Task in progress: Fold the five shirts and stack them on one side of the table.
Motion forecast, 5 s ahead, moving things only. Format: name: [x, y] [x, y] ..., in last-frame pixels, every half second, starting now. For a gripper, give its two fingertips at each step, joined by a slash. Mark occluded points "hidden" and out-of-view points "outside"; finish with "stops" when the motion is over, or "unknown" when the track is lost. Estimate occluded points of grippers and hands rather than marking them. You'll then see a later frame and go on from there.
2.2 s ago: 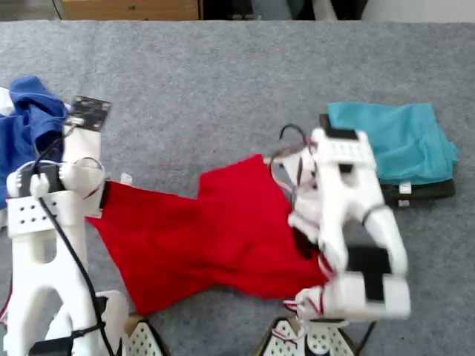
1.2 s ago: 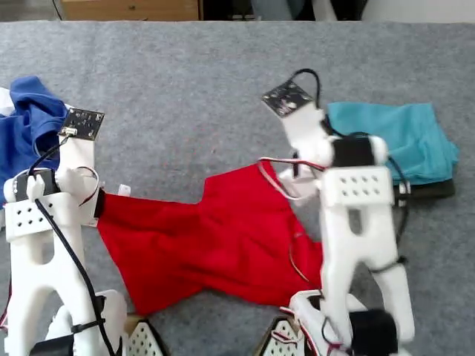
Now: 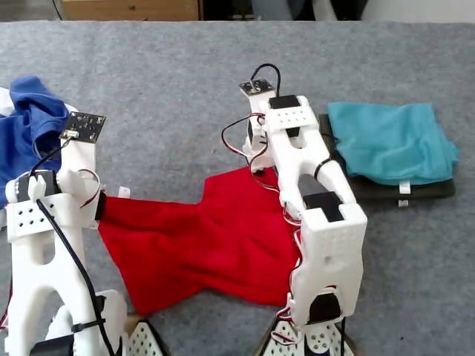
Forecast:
red T-shirt: [217, 239] [217, 239] [217, 239] [217, 239] [249, 195] [281, 151] [267, 156] [197, 221] [189, 229] [182, 238] [176, 244]
left gripper: [99, 214]/[102, 211] [99, 214]/[102, 211] [99, 214]/[102, 211] [99, 214]/[102, 211] [67, 174]/[66, 171] [35, 134]/[31, 131] [20, 125]/[13, 123] [30, 159]/[23, 156] [46, 170]/[39, 167] [61, 181]/[55, 178] [73, 190]/[69, 187]
right gripper: [258, 174]/[274, 167] [258, 171]/[271, 166] [259, 169]/[268, 165] [260, 166]/[265, 164] [342, 115]/[345, 109] [424, 64]/[426, 55] [473, 53]/[474, 44] [453, 101]/[457, 96] [363, 142]/[368, 136] [273, 184]/[280, 176] [211, 218]/[219, 209]

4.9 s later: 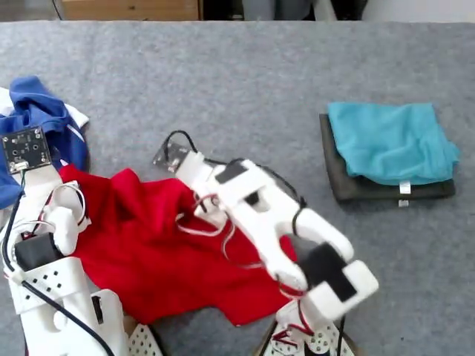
red T-shirt: [175, 245] [177, 239] [178, 237] [179, 238] [181, 241] [187, 253] [191, 257] [191, 257] [192, 255] [196, 246] [200, 237]
left gripper: [73, 190]/[68, 187] [76, 190]/[72, 187] [79, 191]/[74, 188] [78, 189]/[73, 186] [77, 185]/[73, 182] [93, 196]/[90, 193] [93, 206]/[90, 203] [95, 208]/[92, 205] stops
right gripper: [200, 217]/[209, 208] [251, 225]/[260, 216] [251, 219]/[260, 211] [225, 203]/[233, 197] [258, 226]/[264, 222] [298, 269]/[305, 265] [308, 250]/[319, 244] [271, 234]/[282, 227] [241, 216]/[253, 209] [242, 188]/[251, 183] [243, 160]/[249, 156]

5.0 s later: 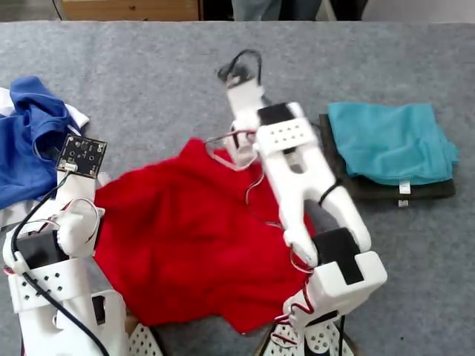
red T-shirt: [200, 237] [204, 233] [206, 231] [207, 234] [204, 244] [202, 248] [202, 248] [202, 248] [202, 248] [203, 247] [207, 239]
right gripper: [243, 160]/[249, 156] [244, 141]/[252, 138] [261, 147]/[268, 144] [271, 163]/[278, 161] [282, 200]/[288, 197] [286, 209]/[296, 205] [271, 204]/[296, 200] [265, 204]/[282, 200] [264, 205]/[273, 201] [262, 193]/[268, 190] [259, 154]/[265, 152]

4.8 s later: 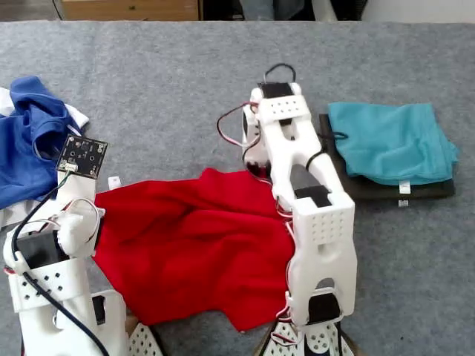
red T-shirt: [204, 245] [211, 230] [197, 171] [265, 182] [258, 172] [232, 156] [217, 148] [227, 181] [227, 194] [226, 202] [226, 205]
left gripper: [99, 209]/[95, 206] [94, 198]/[90, 195] [22, 121]/[13, 118] [4, 218]/[2, 222] [33, 187]/[32, 190] [75, 124]/[72, 123] [100, 85]/[96, 82] [139, 154]/[142, 151] [141, 202]/[144, 199] [136, 234]/[139, 231] [125, 251]/[128, 248]
right gripper: [260, 176]/[266, 174] [258, 122]/[263, 120] [307, 27]/[312, 22] [444, 106]/[447, 100] [407, 93]/[410, 87] [325, 56]/[331, 52] [284, 36]/[291, 33] [294, 83]/[301, 80] [321, 152]/[327, 148] [327, 215]/[332, 211] [338, 228]/[343, 224]

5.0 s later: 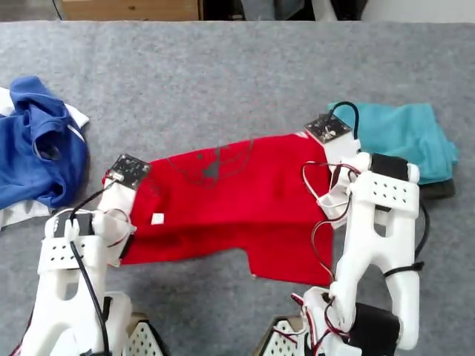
left gripper: [125, 251]/[128, 248] [122, 261]/[125, 258] [120, 265]/[126, 260] [111, 264]/[119, 257] [83, 238]/[95, 234] [115, 205]/[124, 195] [125, 200]/[134, 187] [126, 195]/[132, 187] [125, 193]/[129, 188] [125, 193]/[129, 188] [120, 186]/[124, 181]
right gripper: [338, 228]/[343, 224] [337, 240]/[342, 235] [342, 245]/[347, 240] [346, 248]/[352, 242] [335, 236]/[347, 227] [285, 229]/[299, 220] [288, 251]/[301, 242] [294, 247]/[307, 238] [290, 242]/[303, 234] [278, 249]/[292, 242] [287, 194]/[300, 188]

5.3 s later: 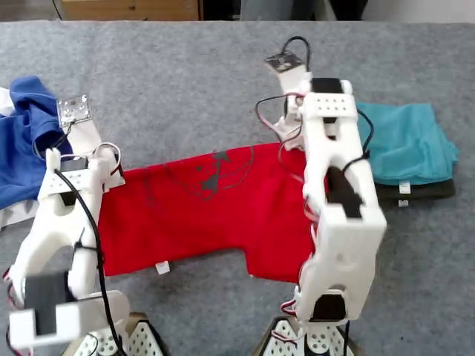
left gripper: [117, 182]/[121, 177] [100, 179]/[105, 174] [110, 184]/[118, 177] [106, 198]/[114, 189] [106, 206]/[114, 197] stops
right gripper: [295, 152]/[309, 146] [299, 134]/[313, 129] [296, 133]/[311, 128] [290, 188]/[306, 186] [284, 276]/[298, 266] [286, 283]/[294, 274] [284, 267]/[290, 262] [279, 245]/[285, 242] [278, 221]/[285, 218] [282, 214]/[292, 211] [286, 208]/[298, 205]

